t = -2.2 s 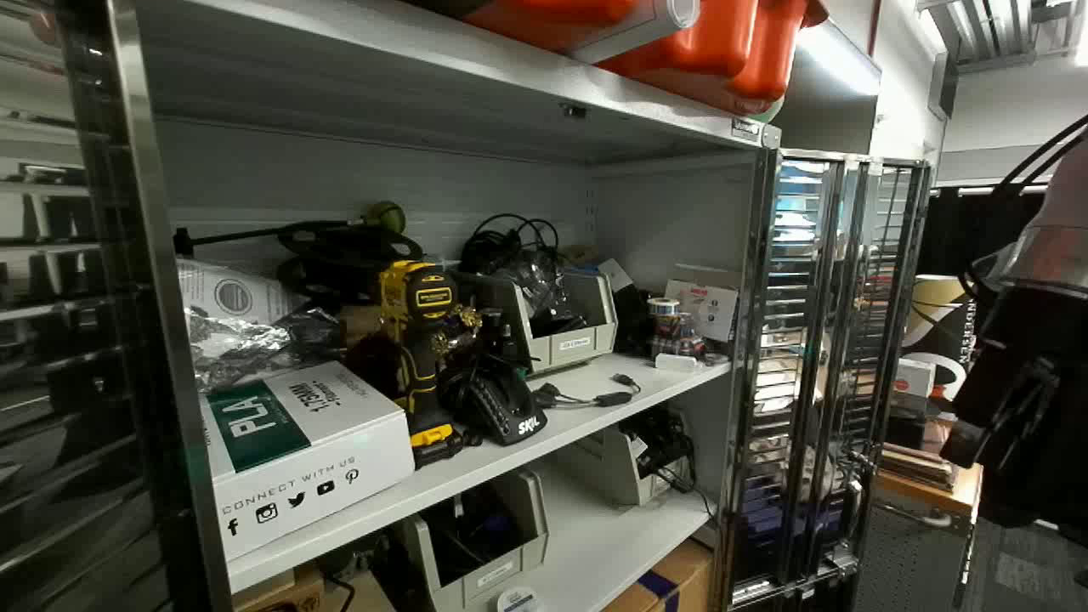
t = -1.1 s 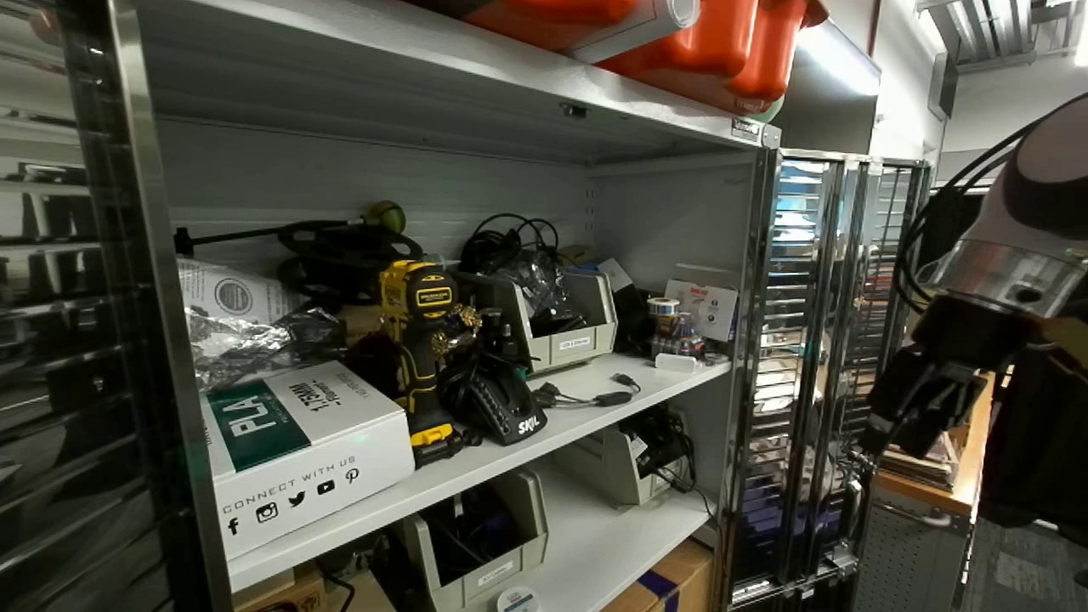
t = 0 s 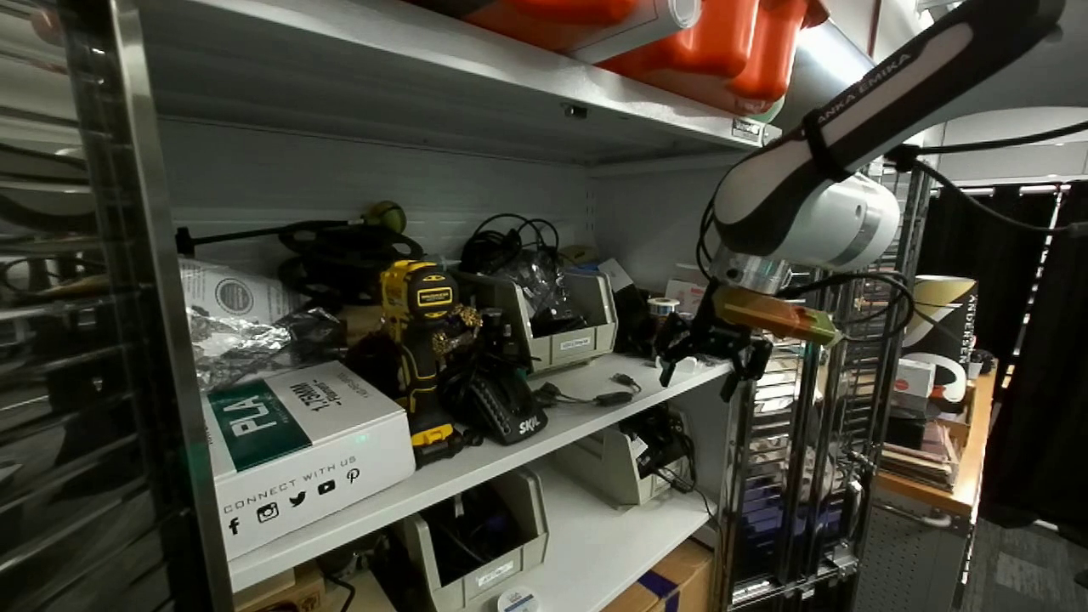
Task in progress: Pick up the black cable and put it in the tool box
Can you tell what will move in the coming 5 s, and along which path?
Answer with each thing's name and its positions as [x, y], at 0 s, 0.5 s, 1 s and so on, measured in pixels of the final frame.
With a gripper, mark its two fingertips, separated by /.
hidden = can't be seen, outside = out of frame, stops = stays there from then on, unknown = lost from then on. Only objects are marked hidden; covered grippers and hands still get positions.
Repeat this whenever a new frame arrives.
black cable: [592, 394] [592, 394] [592, 394] [592, 394] [592, 394] [592, 394] [592, 396] [596, 410] [609, 396] [629, 379] [606, 344]
gripper: [722, 400]/[665, 387] [681, 397]/[627, 379] [664, 385]/[610, 365] [658, 398]/[603, 380] [643, 409]/[588, 391] [646, 405]/[592, 389] [638, 410]/[602, 400] [638, 407]/[618, 402] [651, 383]/[631, 377] [670, 352]/[651, 345] [656, 317]/[640, 306]

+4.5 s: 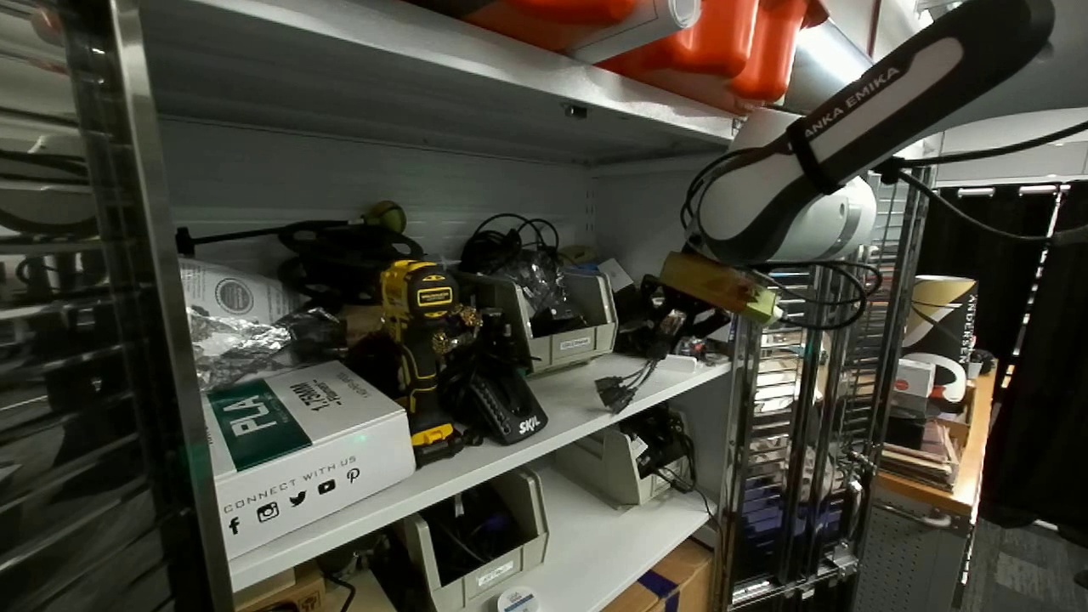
black cable: [631, 377] [604, 341] [582, 318] [566, 313] [551, 308] [544, 308] [549, 312] stops
gripper: [670, 350]/[651, 342] [655, 315]/[639, 304] [638, 286]/[626, 273] [603, 280]/[592, 265] [588, 279]/[577, 266] [577, 288]/[556, 262] [592, 293]/[561, 258] [586, 305]/[549, 272] [605, 325]/[563, 294] [670, 342]/[621, 314] [765, 344]/[709, 319]

